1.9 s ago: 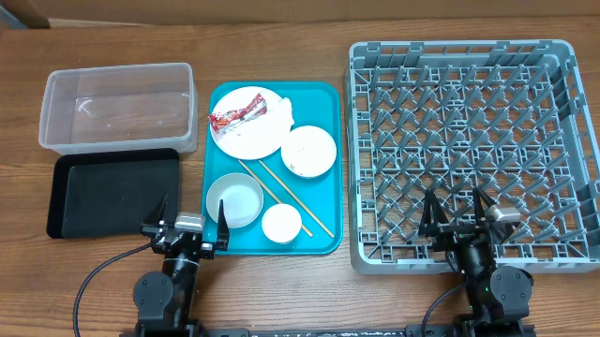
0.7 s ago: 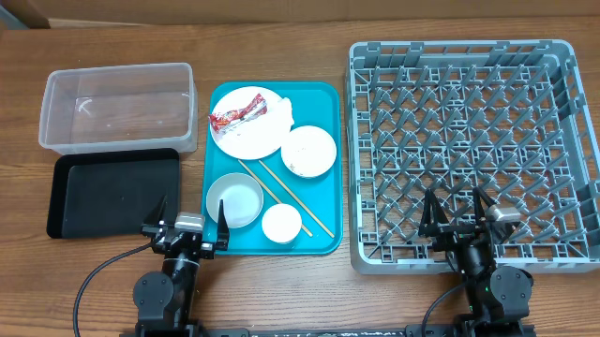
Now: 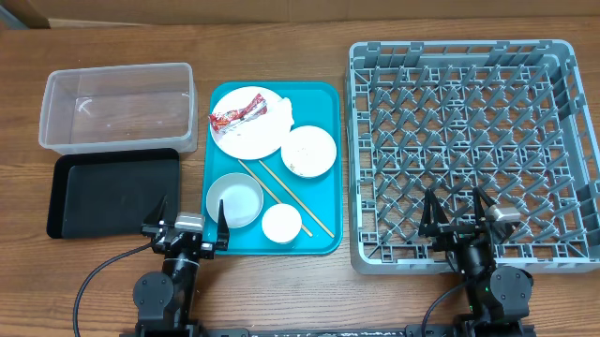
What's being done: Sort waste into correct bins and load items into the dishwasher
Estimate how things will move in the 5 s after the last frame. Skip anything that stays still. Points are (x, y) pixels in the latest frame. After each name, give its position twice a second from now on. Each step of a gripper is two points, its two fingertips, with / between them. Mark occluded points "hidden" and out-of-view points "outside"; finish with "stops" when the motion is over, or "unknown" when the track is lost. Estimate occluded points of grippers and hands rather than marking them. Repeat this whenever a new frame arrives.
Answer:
red wrapper: (238, 114) (238, 114) (238, 114) (238, 114) (238, 114) (238, 114) (238, 114) (238, 115) (240, 117) (235, 106) (156, 107)
crumpled white napkin: (262, 125) (262, 125) (262, 125) (262, 125) (262, 125) (262, 125) (262, 125) (263, 125) (265, 124) (262, 106) (172, 108)
robot's left gripper: (168, 194)/(220, 201) (168, 194)/(220, 201) (175, 192)/(227, 202) (156, 168)/(215, 179) (174, 84)/(228, 102) (223, 81)/(265, 103) (234, 95)/(263, 122) (243, 112)/(268, 137) (255, 120)/(271, 137) (258, 127)/(258, 127) (165, 83)/(165, 83)
robot's right gripper: (430, 191)/(474, 188) (429, 191)/(474, 188) (431, 189)/(477, 186) (446, 186)/(498, 178) (449, 155)/(507, 147) (418, 145)/(467, 140) (413, 155)/(460, 150) stops

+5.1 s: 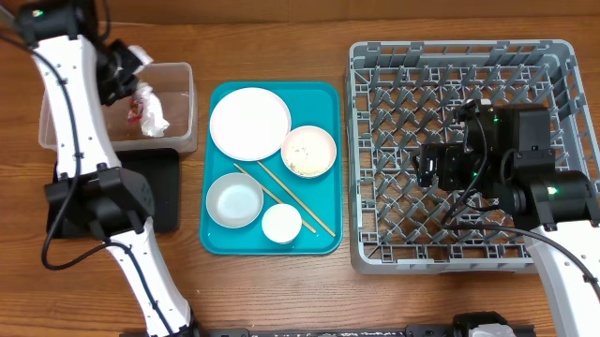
red wrapper: (136, 109) (137, 123) (142, 134) stops
white cup: (281, 224) (281, 224) (281, 224) (281, 224) (281, 224) (281, 224) (281, 224) (280, 221) (301, 187) (303, 141) (301, 138)
robot's left gripper: (136, 93)/(136, 93) (128, 116)/(135, 93) (128, 79)/(162, 53) (207, 100)/(250, 95) (232, 161)/(269, 159) (253, 193)/(277, 190) (257, 193)/(284, 195) (264, 215)/(271, 216) (286, 192)/(286, 192) (295, 147)/(295, 146) (296, 142)/(296, 142)
robot's right gripper: (413, 159)/(460, 154) (413, 159)/(460, 154) (413, 159)/(459, 154) (412, 160)/(458, 154) (412, 159)/(458, 154) (410, 160)/(456, 154) (409, 160)/(455, 155) (409, 159)/(454, 154) (384, 150)/(418, 142) (319, 155)/(325, 134) (309, 149)/(314, 128)

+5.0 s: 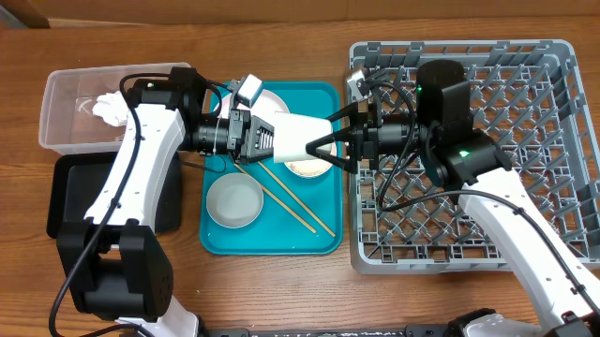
white cup: (301, 138) (292, 139) (357, 148) (386, 224) (383, 238) stops
robot's left gripper: (296, 142)/(296, 142) (294, 147)/(295, 142) (265, 138)/(274, 133) (225, 138)/(246, 133) (220, 140)/(243, 135) (212, 139)/(233, 134) (200, 126)/(224, 123) (254, 115)/(279, 121) (325, 150)/(339, 168) (325, 166)/(332, 175) (320, 163)/(325, 168)
robot's right gripper: (309, 149)/(314, 128) (300, 153)/(304, 134) (381, 137)/(396, 139) (383, 227)/(414, 233) (369, 228)/(411, 235) (323, 145)/(358, 151) (309, 154)/(335, 162) (376, 99)/(404, 115) (457, 97)/(490, 119) stops

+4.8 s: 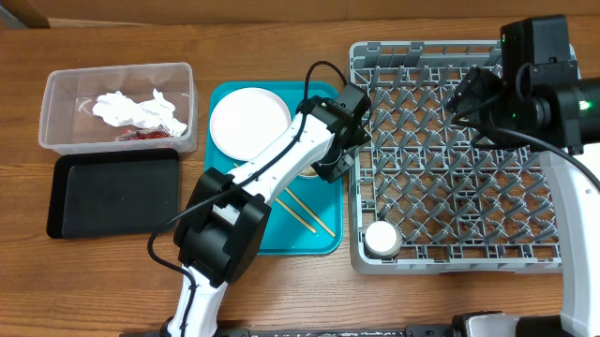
small pink bowl: (308, 152) hidden hidden (281, 138) (275, 131) (245, 128) (197, 148) (150, 168) (113, 158) (111, 158) (109, 157)
pale pink plate: (250, 124) (238, 112) (229, 103) (231, 105) stops
white rice: (307, 158) hidden hidden hidden (274, 139) (243, 141) (197, 169) (151, 197) (124, 203) stops
robot's left gripper: (323, 164)/(329, 171) (296, 152)/(309, 158) (297, 152)/(308, 156) (301, 153)/(305, 154) (305, 147)/(305, 147) (222, 117)/(222, 117) (172, 149)/(172, 149) (144, 174)/(144, 174) (102, 155)/(102, 155) (97, 154)/(97, 154) (95, 152)/(95, 152)

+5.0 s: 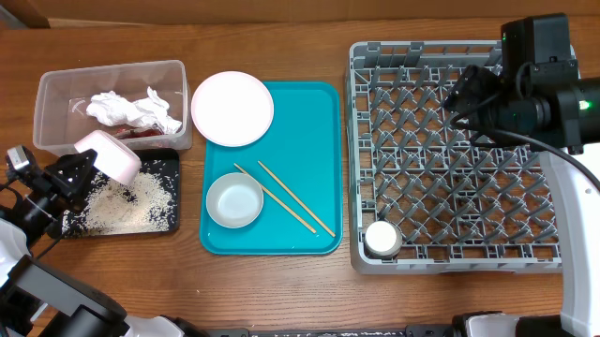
small pink bowl: (109, 157) (117, 158) (141, 141) (262, 116) (288, 154) (288, 154) (288, 154) (290, 154) (290, 154) (290, 154) (317, 130)
robot's left gripper: (95, 152)/(95, 152) (102, 152)/(102, 152) (129, 133)/(129, 133) (278, 119)/(278, 119) (304, 162)/(304, 162) (304, 162)/(304, 162) (299, 158)/(310, 163) (285, 125)/(306, 133) (188, 87)/(222, 80) (170, 90)/(216, 78) (170, 90)/(216, 78)
robot's right gripper: (453, 99)/(487, 120) (452, 103)/(488, 123) (452, 104)/(488, 124) (452, 105)/(488, 125) (452, 107)/(488, 126) (452, 107)/(488, 126) (452, 107)/(488, 126) (418, 98)/(457, 113) (315, 128)/(346, 130) (308, 151)/(326, 151) (316, 158)/(316, 158)

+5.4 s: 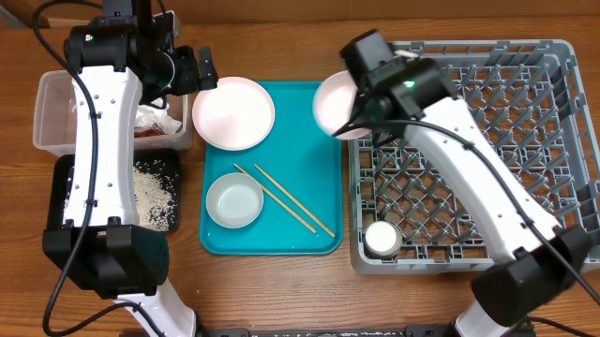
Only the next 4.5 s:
small pink bowl: (344, 106) (414, 44) (444, 20) (430, 40) (422, 51) (395, 75) (383, 86) stops
robot's right gripper: (379, 117)/(379, 117) (453, 62)/(453, 63) (463, 38)/(463, 38) (452, 57)/(452, 57) (432, 63)/(440, 62) (407, 80)/(425, 74) (375, 70)/(414, 70) (266, 143)/(290, 141) (255, 196)/(267, 194) (259, 197)/(262, 197)

